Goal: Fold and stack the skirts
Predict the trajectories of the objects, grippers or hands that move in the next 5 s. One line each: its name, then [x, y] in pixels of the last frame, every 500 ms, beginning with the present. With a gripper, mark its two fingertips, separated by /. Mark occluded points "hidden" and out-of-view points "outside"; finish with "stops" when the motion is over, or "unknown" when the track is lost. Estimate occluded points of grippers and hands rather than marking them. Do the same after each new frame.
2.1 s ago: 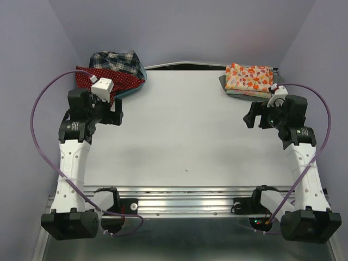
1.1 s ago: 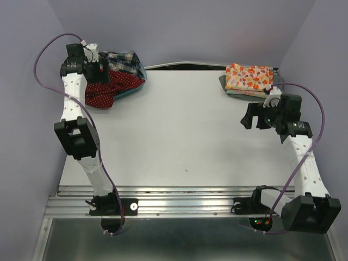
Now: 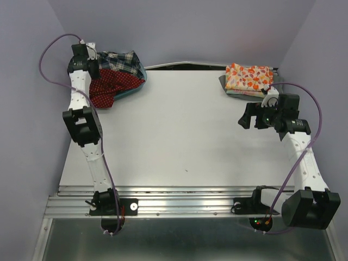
red polka-dot skirt: [107, 85] [107, 85] [107, 85] [108, 87] [131, 98] [158, 111] [184, 125] [180, 128] stops
robot's left gripper: [97, 77]/[97, 77] [79, 61]/[95, 61] [90, 89]/[106, 88] [100, 92]/[100, 92] [88, 56]/[88, 56] [111, 28]/[111, 28] [170, 98]/[170, 98] [150, 98]/[159, 103] [158, 123]/[165, 132] [164, 151]/[164, 164] [163, 148]/[163, 148]
robot's right gripper: [238, 121]/[254, 119] [239, 119]/[255, 118] [238, 119]/[254, 118] [238, 120]/[254, 119] [238, 120]/[254, 118] [238, 118]/[253, 116] [236, 117]/[251, 115] [232, 123]/[244, 119] [212, 131]/[220, 128] [206, 140]/[215, 134] [209, 132]/[219, 128]

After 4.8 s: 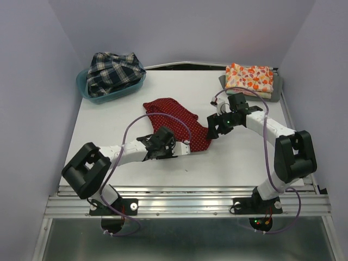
robot's left gripper: [164, 146]/[165, 153] [187, 122]/[187, 122] [175, 90]/[175, 90] [169, 101]/[169, 101] [169, 103]/[169, 103] [168, 105]/[168, 105] [168, 105]/[168, 105] [168, 104]/[168, 104] [165, 100]/[165, 100] [164, 102]/[164, 102] [161, 102]/[161, 102]
robot's right gripper: [206, 138]/[215, 133] [218, 121]/[229, 117] [220, 116]/[230, 112] [198, 141]/[204, 131] [189, 165]/[190, 150] [186, 134]/[194, 125] [179, 138]/[186, 132] [186, 132]/[186, 132] [180, 146]/[186, 131] [190, 167]/[191, 154] [196, 135]/[196, 135]

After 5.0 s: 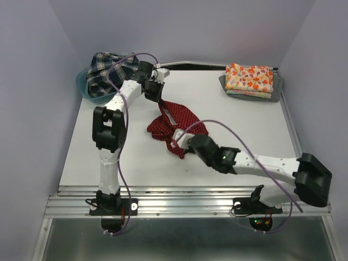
red polka-dot skirt: [177, 126] [187, 116] [190, 98] [182, 70] [180, 97] [176, 118] [175, 127] [174, 128] [173, 134] [174, 133] [176, 130]
robot's left gripper: [161, 102]/[161, 102] [145, 87]/[145, 87] [138, 74]/[138, 74] [129, 51]/[129, 51] [122, 69]/[122, 69] [133, 82]/[133, 82] [126, 75]/[143, 75] [135, 114]/[143, 117] [147, 128]/[149, 129] [162, 103]/[169, 108] [148, 109]/[159, 115]
robot's right gripper: [196, 135]/[196, 135] [231, 94]/[231, 94] [237, 61]/[237, 61] [238, 48]/[238, 48] [243, 60]/[243, 60] [232, 78]/[232, 78] [219, 72]/[235, 68] [212, 126]/[215, 124] [204, 166]/[205, 163] [193, 114]/[196, 111] [203, 120]/[206, 118]

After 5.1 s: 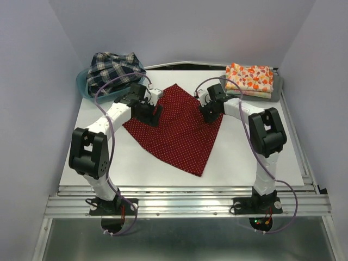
red polka-dot skirt: [177, 129] [176, 137] [172, 142] [169, 146] [169, 146] [169, 146] [169, 146] [169, 146] [169, 146] [174, 139] [177, 122]
robot's left gripper: [148, 120]/[158, 125] [158, 111]/[165, 114] [152, 105]/[162, 111] [143, 95]/[149, 100] [144, 96]/[146, 101] [140, 94]/[143, 100] [139, 97]/[142, 104] [138, 91]/[141, 99] [140, 103]/[142, 108] [142, 101]/[142, 101] [140, 82]/[140, 82]
robot's right gripper: [206, 122]/[208, 120] [196, 160]/[198, 157] [200, 142]/[204, 139] [204, 133]/[209, 129] [202, 111]/[208, 105] [202, 113]/[204, 110] [202, 112]/[202, 112] [203, 111]/[203, 111] [204, 111]/[204, 111] [211, 106]/[211, 106] [216, 88]/[216, 88]

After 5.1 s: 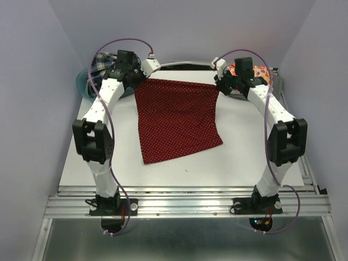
red polka-dot skirt: [177, 119] [181, 135] [182, 139] [184, 143] [184, 145] [183, 142] [181, 138] stops
robot's left gripper: [140, 82]/[140, 82] [144, 138]/[144, 138] [146, 137]/[146, 137] [150, 149]/[150, 149] [147, 137]/[153, 148] [152, 147]/[155, 152] [164, 122]/[167, 125] [141, 107]/[148, 112] [173, 147]/[176, 155] [189, 167]/[190, 178] [192, 168]/[193, 173]
robot's right gripper: [217, 88]/[217, 88] [217, 130]/[217, 130] [219, 128]/[219, 128] [222, 140]/[222, 140] [221, 134]/[227, 123] [218, 150]/[222, 145] [200, 178]/[201, 170] [196, 135]/[202, 126] [194, 147]/[198, 143] [193, 150]/[196, 146] [191, 150]/[194, 147]

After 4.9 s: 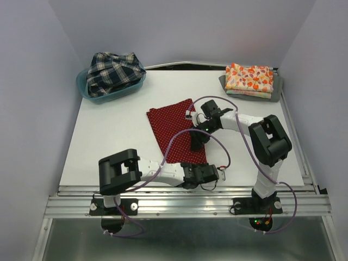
red polka-dot skirt: [178, 137] [180, 142] [182, 147] [183, 147] [183, 147] [183, 147] [182, 146] stops
robot's left gripper: [192, 168]/[193, 175] [190, 171]/[190, 171] [195, 183]/[195, 183] [202, 170]/[202, 170] [191, 140]/[191, 140] [183, 130]/[183, 130] [180, 129]/[180, 129] [176, 122]/[178, 127] [174, 116]/[177, 121] [186, 131]/[190, 136] [185, 131]/[190, 135]
robot's right gripper: [191, 150]/[194, 147] [191, 150]/[194, 147] [181, 110]/[190, 102] [181, 119]/[184, 117] [181, 128]/[181, 128] [181, 131]/[181, 131] [181, 131]/[181, 131] [180, 131]/[183, 129] [179, 121]/[185, 117] [186, 101]/[197, 96] [198, 130]/[209, 129]

